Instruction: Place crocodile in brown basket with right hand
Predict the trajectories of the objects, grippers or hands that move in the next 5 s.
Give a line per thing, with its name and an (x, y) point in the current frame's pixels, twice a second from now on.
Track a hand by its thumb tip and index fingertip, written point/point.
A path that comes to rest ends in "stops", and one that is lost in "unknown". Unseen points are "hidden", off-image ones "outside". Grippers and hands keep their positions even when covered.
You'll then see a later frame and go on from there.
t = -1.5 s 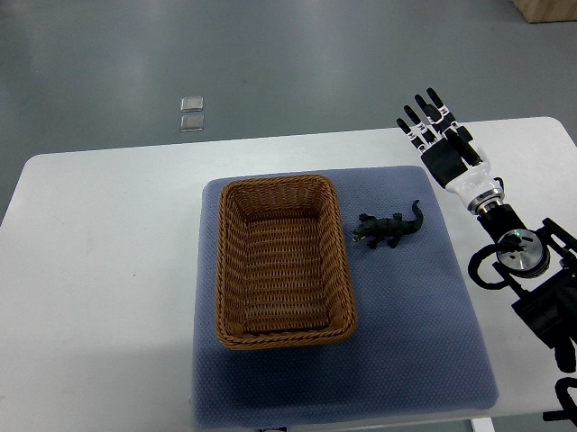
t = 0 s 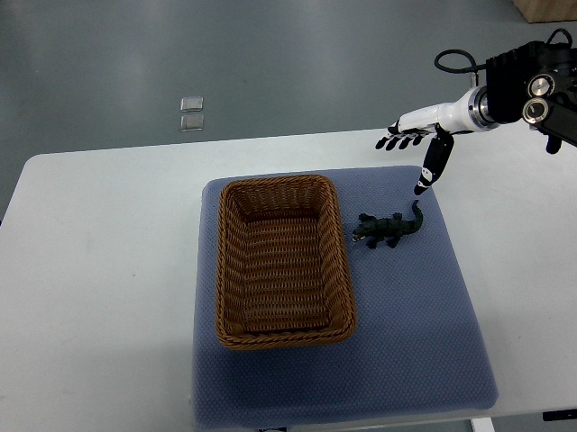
dark green toy crocodile: (389, 227) (389, 227) (389, 227) (389, 227) (389, 227) (389, 227) (394, 223) (411, 184) (385, 163) (330, 198) (275, 233)
five-fingered robot hand: (417, 192)/(378, 147) (407, 211)/(372, 165) (396, 230)/(365, 183) (383, 239)/(355, 191) (381, 239)/(355, 199) (385, 241)/(360, 213) (390, 237)/(368, 215) (409, 197)/(386, 176) (387, 176)/(362, 153) (333, 211)/(305, 190) (280, 247)/(250, 226)

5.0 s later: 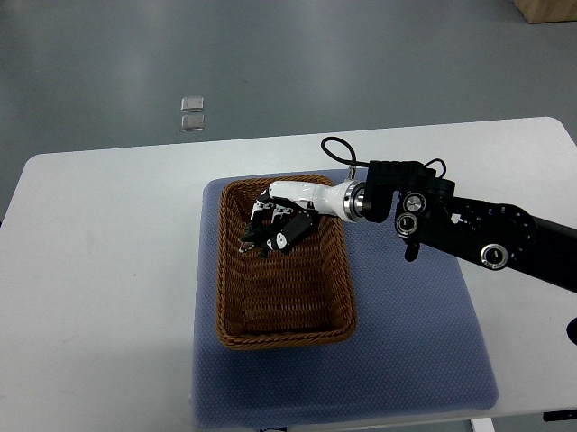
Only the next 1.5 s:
dark green toy crocodile: (275, 233) (280, 245) (280, 257) (280, 257)
five-fingered robot hand: (280, 247)/(250, 226) (285, 255)/(255, 227) (287, 224)/(260, 172) (294, 119)/(304, 69)

